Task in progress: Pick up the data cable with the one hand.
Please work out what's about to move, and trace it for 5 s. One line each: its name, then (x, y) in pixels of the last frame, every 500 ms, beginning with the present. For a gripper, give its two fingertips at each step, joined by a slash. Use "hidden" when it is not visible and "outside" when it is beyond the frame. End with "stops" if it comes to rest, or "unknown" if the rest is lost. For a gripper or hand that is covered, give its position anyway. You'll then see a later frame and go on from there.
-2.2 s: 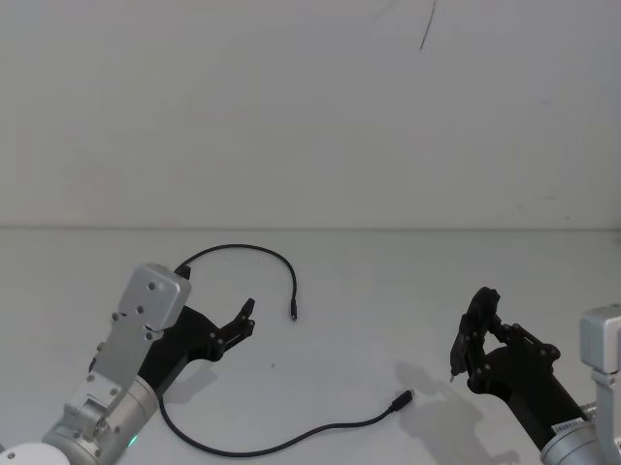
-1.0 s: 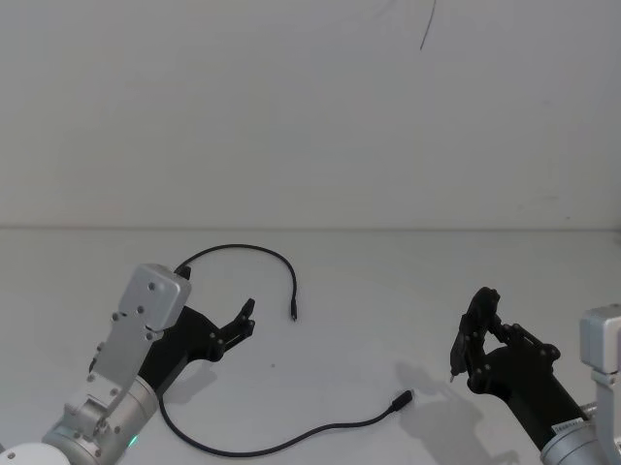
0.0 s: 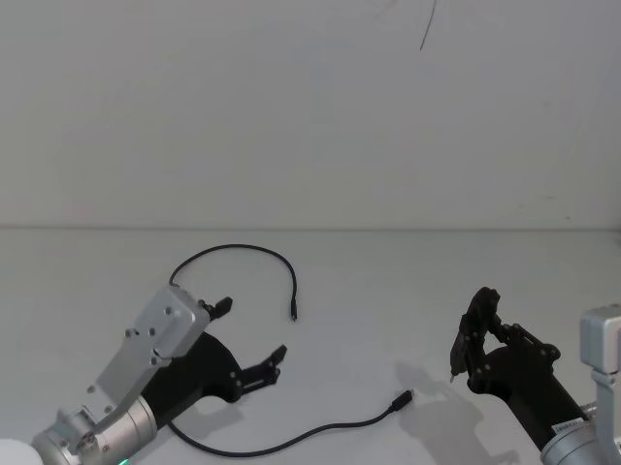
black electric screwdriver: (474, 327) (474, 327) (474, 327) (474, 327) (474, 327) (474, 327) (474, 327) (474, 327) (474, 327) (478, 322) (498, 295)
robot's left gripper: (235, 302)/(284, 351) (266, 338)/(305, 397) (300, 384)/(329, 450) (318, 414)/outside (319, 412)/outside (322, 398)/(355, 456) (318, 394)/(349, 452) (311, 393)/(342, 449) (310, 393)/(337, 440) (315, 404)/(329, 427) (320, 412)/(322, 416)

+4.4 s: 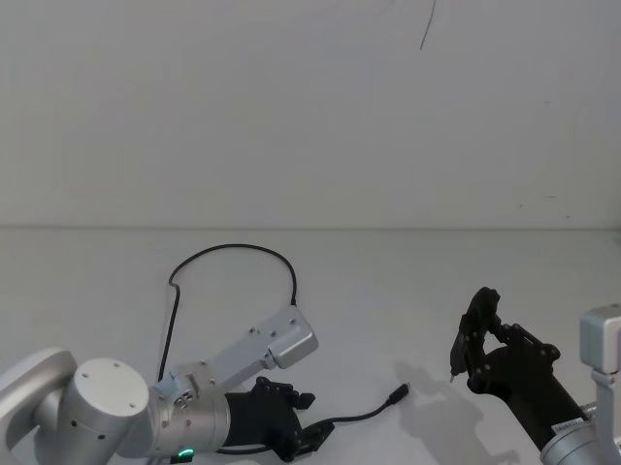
black data cable: (245, 356) (253, 350) (261, 345) (270, 337) (277, 328) (282, 322) stops
black electric screwdriver: (474, 327) (494, 300) (514, 273) (539, 244) (557, 223) (546, 216) (519, 215) (508, 221) (512, 225) (516, 230) (518, 229)
robot's left gripper: (314, 401)/(331, 430) (318, 412)/(321, 417) (339, 405)/(341, 409) (360, 382)/(362, 386) (368, 355)/(370, 360) (370, 347)/(372, 352) stops
robot's right gripper: (467, 320)/(485, 316) (467, 320)/(485, 316) (487, 291)/(505, 286) (535, 230)/(554, 223) (553, 213)/(573, 206) (537, 205)/(556, 199) (512, 205)/(529, 200) (500, 211)/(518, 206) (507, 213)/(524, 209) (510, 219)/(527, 215) (511, 219)/(528, 215)

